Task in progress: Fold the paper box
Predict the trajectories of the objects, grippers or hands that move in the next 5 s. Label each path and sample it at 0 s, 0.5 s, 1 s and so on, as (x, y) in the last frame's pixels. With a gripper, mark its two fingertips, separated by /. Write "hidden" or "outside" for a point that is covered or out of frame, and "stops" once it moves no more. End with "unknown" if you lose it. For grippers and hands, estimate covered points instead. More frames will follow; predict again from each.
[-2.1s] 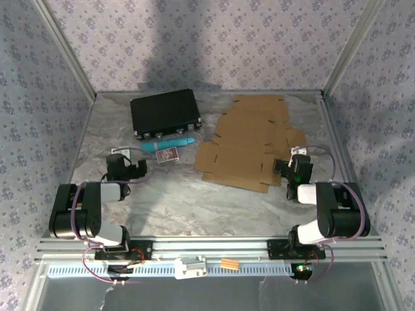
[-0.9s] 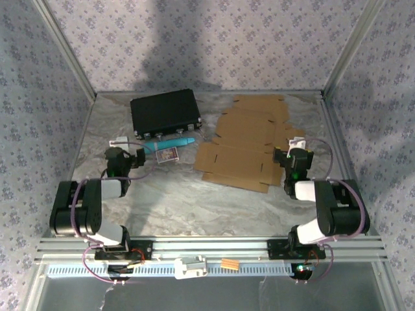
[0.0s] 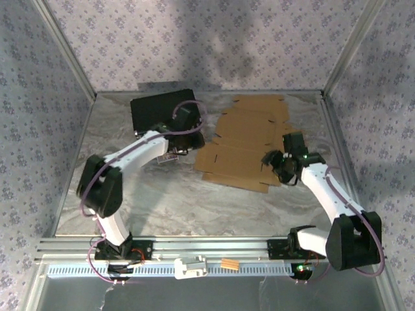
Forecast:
brown cardboard box blank: (242, 151) (242, 151) (244, 152) (245, 152) (244, 150) (243, 150) (244, 144) (251, 130) (257, 116) (249, 128) (232, 157)
robot's left gripper: (192, 144)/(199, 142) (198, 149)/(204, 147) (203, 162)/(208, 161) (210, 172)/(215, 170) (211, 173)/(215, 171) (211, 173)/(215, 171) (211, 174)/(215, 173) (210, 174)/(215, 173) (195, 130)/(209, 125) (166, 110)/(177, 103) (161, 122)/(170, 112)
robot's right gripper: (265, 162)/(276, 173) (252, 178)/(258, 190) (244, 180)/(248, 193) (247, 180)/(249, 192) (257, 173)/(258, 183) (257, 179)/(260, 189) (254, 174)/(256, 183) (251, 172)/(251, 172) (257, 130)/(257, 130) (262, 116)/(262, 116) (233, 119)/(233, 119)

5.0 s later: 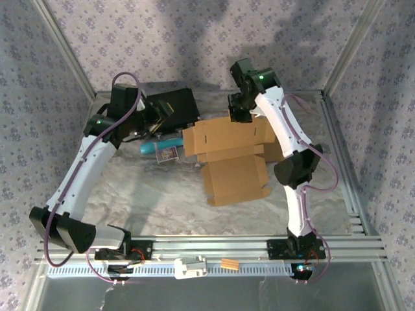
brown cardboard box blank: (232, 157) (230, 159) (228, 159) (229, 158) (230, 157) (230, 156) (229, 156) (227, 157) (222, 162) (217, 163) (218, 162)
robot's left gripper: (161, 122)/(170, 112) (191, 120)/(201, 111) (200, 121)/(210, 112) (202, 125)/(212, 115) (169, 132)/(174, 126) (183, 165)/(186, 161) (191, 159)/(193, 154) (194, 164)/(198, 158) (153, 173)/(160, 163) (149, 166)/(155, 162) (164, 165)/(173, 164)
robot's right gripper: (233, 118)/(233, 119) (231, 122)/(231, 122) (231, 121)/(231, 121) (231, 120)/(231, 120) (235, 121)/(235, 121) (237, 120)/(237, 120) (238, 119)/(238, 119) (236, 120)/(236, 120) (221, 127)/(221, 127) (205, 128)/(205, 128) (200, 128)/(200, 128)

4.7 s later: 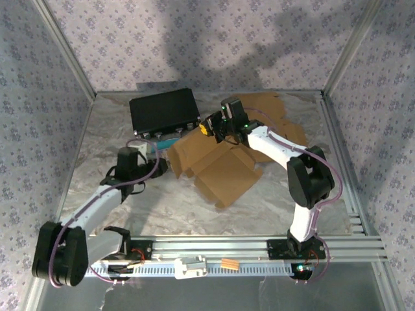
brown cardboard box blank: (217, 163) (219, 162) (221, 162) (224, 162) (225, 163) (218, 164) (210, 165) (204, 165) stops
robot's left gripper: (158, 166)/(166, 163) (170, 164)/(179, 163) (175, 164)/(185, 165) (175, 165)/(187, 165) (167, 164)/(180, 164) (140, 168)/(154, 165) (141, 179)/(152, 176) (150, 173)/(162, 172) (158, 173)/(170, 172) (159, 171)/(172, 170) (163, 170)/(173, 170)
robot's right gripper: (202, 127)/(202, 127) (200, 128)/(200, 128) (200, 129)/(200, 129) (204, 136)/(204, 136) (204, 131)/(204, 131) (187, 134)/(187, 135) (188, 140)/(188, 140) stops

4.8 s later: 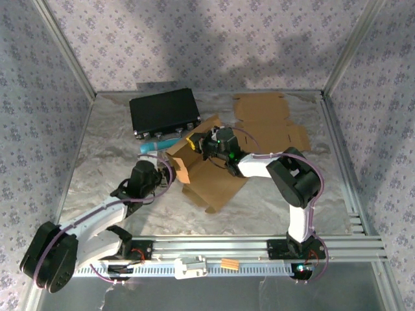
robot's left gripper: (161, 169)/(173, 169) (167, 170)/(177, 171) (167, 173)/(179, 174) (167, 173)/(179, 174) (169, 167)/(179, 167) (173, 165)/(175, 165) (167, 159)/(168, 159) (163, 153)/(164, 153) (166, 153)/(167, 153) stops
robot's right gripper: (188, 138)/(188, 138) (188, 138)/(188, 139) (187, 139)/(187, 139) (189, 142)/(189, 142) (188, 142)/(188, 143) (189, 141)/(189, 141) (205, 130)/(209, 140) (222, 101)/(232, 110) (213, 117)/(223, 123) (210, 126)/(216, 130) (216, 120)/(222, 128)

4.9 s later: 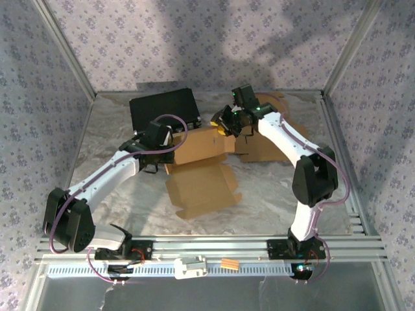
brown cardboard box blank: (201, 170) (203, 167) (205, 163) (203, 164) (202, 152) (203, 142) (203, 133) (202, 129) (201, 132) stops
robot's left gripper: (167, 154)/(168, 154) (167, 150)/(168, 150) (169, 149)/(170, 149) (169, 149)/(170, 149) (168, 145)/(169, 145) (172, 131)/(172, 131) (177, 123)/(178, 123) (177, 125)/(177, 124) (177, 125)/(177, 125) stops
robot's right gripper: (213, 123)/(218, 129) (236, 139)/(244, 145) (227, 146)/(234, 150) (218, 145)/(222, 147) (214, 134)/(223, 138) (249, 85)/(252, 90) (236, 84)/(237, 89) (226, 88)/(228, 93) (225, 92)/(227, 96) (218, 98)/(222, 101) (214, 106)/(221, 107)

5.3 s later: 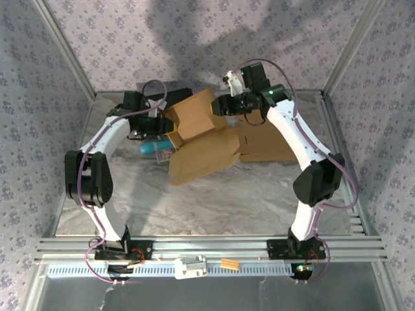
brown cardboard box blank: (203, 136) (206, 137) (209, 139) (214, 141) (215, 142) (217, 143) (217, 153) (217, 163) (217, 173) (215, 174) (214, 175)
robot's left gripper: (176, 130)/(176, 130) (177, 133)/(178, 133) (181, 136)/(181, 136) (184, 136)/(185, 135) (185, 135)/(186, 135) (185, 134)/(186, 134) (185, 134)/(186, 134) (191, 154)/(194, 154) (193, 157)/(193, 157) (190, 159)/(191, 158) (187, 160)/(189, 160)
robot's right gripper: (212, 110)/(221, 109) (216, 113)/(224, 111) (227, 115)/(228, 114) (232, 114)/(232, 113) (232, 114)/(235, 113) (234, 113)/(235, 113) (234, 115)/(235, 114) (241, 143)/(242, 142) (241, 147)/(242, 147) (239, 150)/(240, 150) (237, 153)/(238, 153)

